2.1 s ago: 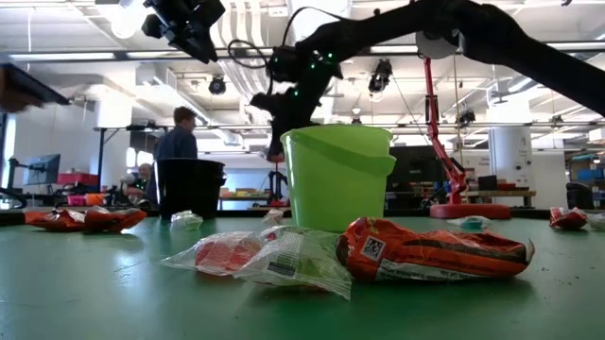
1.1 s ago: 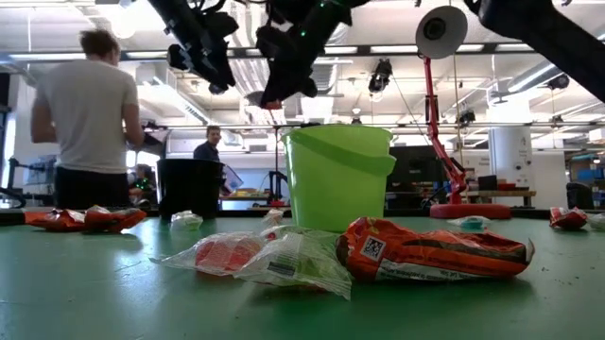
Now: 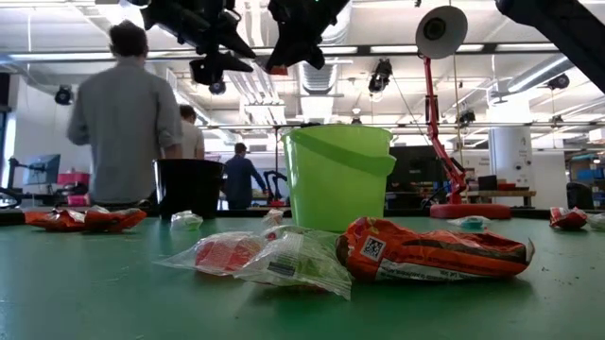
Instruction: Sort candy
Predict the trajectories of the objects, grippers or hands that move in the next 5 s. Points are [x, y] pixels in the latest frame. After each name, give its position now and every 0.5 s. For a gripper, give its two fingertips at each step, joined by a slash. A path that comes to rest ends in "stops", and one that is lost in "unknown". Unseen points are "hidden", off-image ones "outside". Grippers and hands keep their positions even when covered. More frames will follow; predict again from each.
red candy in clear wrapper: [274, 67] [274, 67] [274, 66] [272, 68] [254, 87] [207, 130] [193, 142] hidden hidden hidden hidden
robot's left gripper: [252, 69]/[255, 58] [264, 66]/[265, 54] [269, 62]/[269, 56] [269, 59]/[269, 58] [249, 82]/[249, 82] [203, 120]/[203, 120] [191, 124]/[192, 124] [187, 124]/[194, 124] [201, 118]/[207, 113] [193, 112]/[204, 106] [192, 123]/[208, 119]
robot's right gripper: [272, 69]/[272, 69] [271, 68]/[271, 68] [272, 68]/[272, 68] [269, 65]/[273, 70] [288, 58]/[296, 66] [327, 66]/[334, 74] [336, 69]/[343, 77] [338, 72]/[345, 79] [338, 75]/[344, 82] [345, 78]/[350, 84] [347, 77]/[350, 82]

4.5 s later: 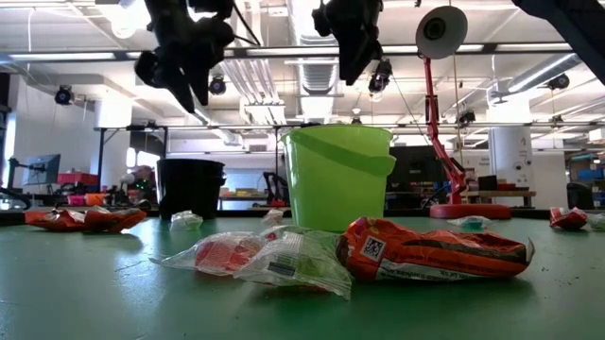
green candy in clear wrapper: [186, 221] [186, 221] [186, 221] [184, 221] [173, 222] [163, 222] [156, 217] [180, 171] [229, 115] [275, 97] [299, 102]
robot's left gripper: [193, 112]/[204, 106] [192, 123]/[208, 119] [183, 166]/[202, 166] [179, 192]/[200, 195] [175, 218]/[196, 223] [161, 223]/[173, 227] [156, 222]/[156, 222] [174, 169]/[174, 169] [237, 113]/[237, 113] [279, 85]/[279, 85] [304, 89]/[304, 89]
robot's right gripper: [345, 78]/[350, 84] [347, 77]/[350, 82] [347, 77]/[350, 82] [350, 63]/[354, 69] [355, 43]/[358, 51] [356, 41]/[359, 49] [356, 41]/[359, 49] [356, 41]/[359, 49] [354, 41]/[361, 50] [353, 39]/[364, 48] [360, 30]/[373, 37]

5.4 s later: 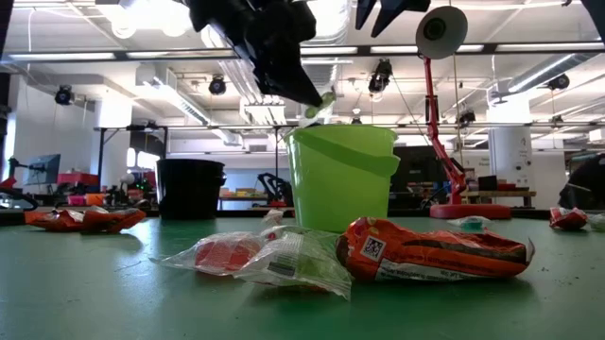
robot's left gripper: [320, 104]/[320, 104] [300, 106]/[300, 103] [260, 65]/[259, 60] [247, 61]/[245, 56] [236, 71]/[234, 67] [220, 74]/[217, 70] [207, 54]/[204, 48] [202, 44]/[199, 37] stops
robot's right gripper: [360, 30]/[373, 37] [360, 30]/[373, 37] [359, 7]/[372, 19] [388, 35]/[397, 46] [415, 60]/[426, 69] [468, 69]/[474, 76] [595, 16]/[591, 34] outside outside outside outside

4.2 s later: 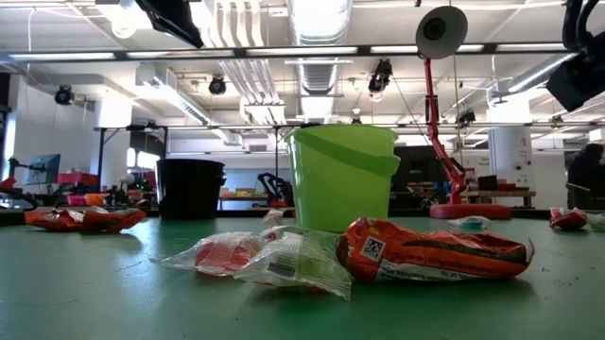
robot's left gripper: [201, 46]/[199, 39] [201, 46]/[198, 39] [201, 46]/[198, 39] [201, 46]/[199, 39] [201, 46]/[199, 39] [199, 57]/[197, 50] [181, 63]/[178, 56] [182, 63]/[178, 56] [189, 60]/[185, 52] [190, 60]/[186, 52] [193, 68]/[189, 61]
robot's right gripper: outside outside outside outside outside [519, 122]/[520, 123] [379, 77]/[379, 77] [341, 82]/[342, 83] [334, 121]/[340, 127] [310, 68]/[321, 83] [358, 18]/[362, 41]

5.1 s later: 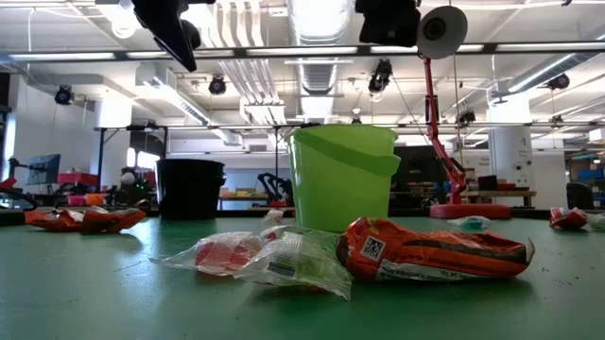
orange candy packet: [431, 252] [431, 252] [431, 252] [431, 252] [431, 252] [433, 252] [427, 249] [423, 242] [389, 120] [348, 36] [320, 29]
robot's left gripper: [193, 70]/[189, 63] [193, 69]/[190, 62] [189, 66]/[186, 57] [184, 68]/[182, 59] [185, 67]/[183, 58] [185, 67]/[183, 58] [185, 67]/[183, 58] [185, 67]/[183, 58] [183, 65]/[182, 56] [194, 69]/[192, 58] [240, 40]/[236, 28]
robot's right gripper: [366, 12]/[369, 37] outside/[401, 16] [419, 13]/[399, 51] [497, 184]/[452, 192] [495, 174]/[443, 191] [504, 219]/[452, 226] [509, 257]/[463, 254] [480, 254]/[478, 254] [457, 143]/[457, 143] [339, 33]/[339, 34] [302, 48]/[303, 48]

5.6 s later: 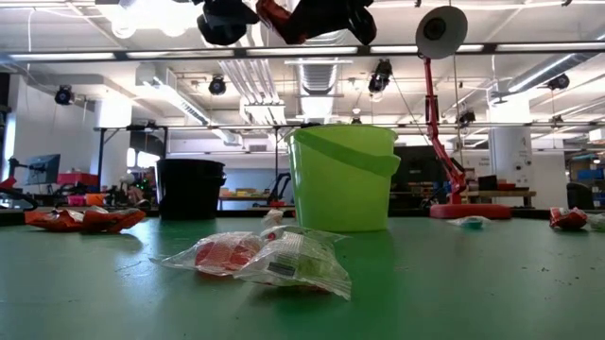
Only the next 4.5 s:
orange candy packet: [286, 20] [277, 12] [277, 12] [277, 12] [277, 12] [277, 9] [275, 9] [271, 5] [255, 14] [218, 42]
robot's left gripper: [257, 19]/outside [266, 25]/[263, 5] [275, 21]/[271, 1] [280, 14]/[278, 3] [280, 9]/[280, 7] [278, 4]/[277, 2] [273, 6]/[273, 4] outside outside [223, 32]/[223, 31]
robot's right gripper: [290, 38]/[290, 38] [284, 30]/[285, 30] [283, 32]/[283, 32] [283, 32]/[283, 32] [283, 29]/[284, 30] [279, 20]/[283, 27] [277, 15]/[286, 30] outside/[291, 15] outside/[300, 11] outside/[303, 8]

